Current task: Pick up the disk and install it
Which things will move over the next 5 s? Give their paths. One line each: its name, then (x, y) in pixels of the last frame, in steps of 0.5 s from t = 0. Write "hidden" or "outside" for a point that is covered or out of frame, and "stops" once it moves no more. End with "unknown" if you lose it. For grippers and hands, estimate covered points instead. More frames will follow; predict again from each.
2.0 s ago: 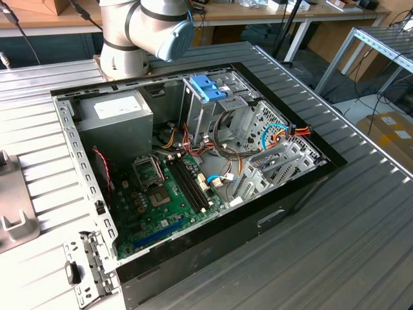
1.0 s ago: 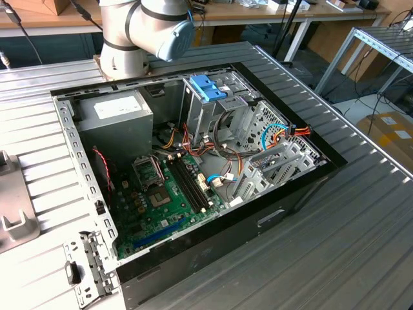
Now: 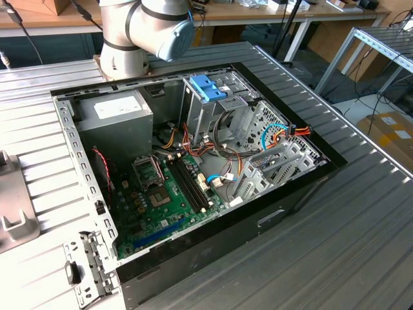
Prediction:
hard disk in blue caddy: hidden hidden hidden hidden (1, 79) (2, 76) (2, 74) (3, 72) (4, 70) (4, 68) (5, 66)

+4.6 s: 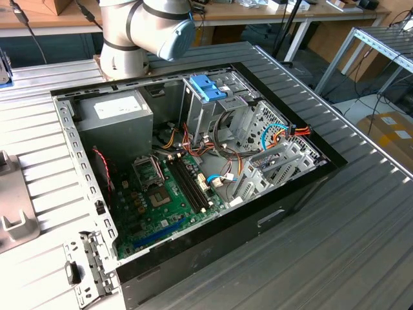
hard disk in blue caddy: (5, 68) (5, 66) (6, 63) (7, 61) (8, 57) (8, 55) (9, 52) (10, 50) (11, 49) stops

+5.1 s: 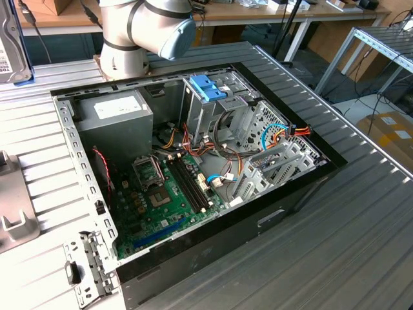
hard disk in blue caddy: (13, 46) (14, 46) (15, 45) (16, 45) (17, 44) (18, 44) (19, 43) (21, 43) (22, 43) stops

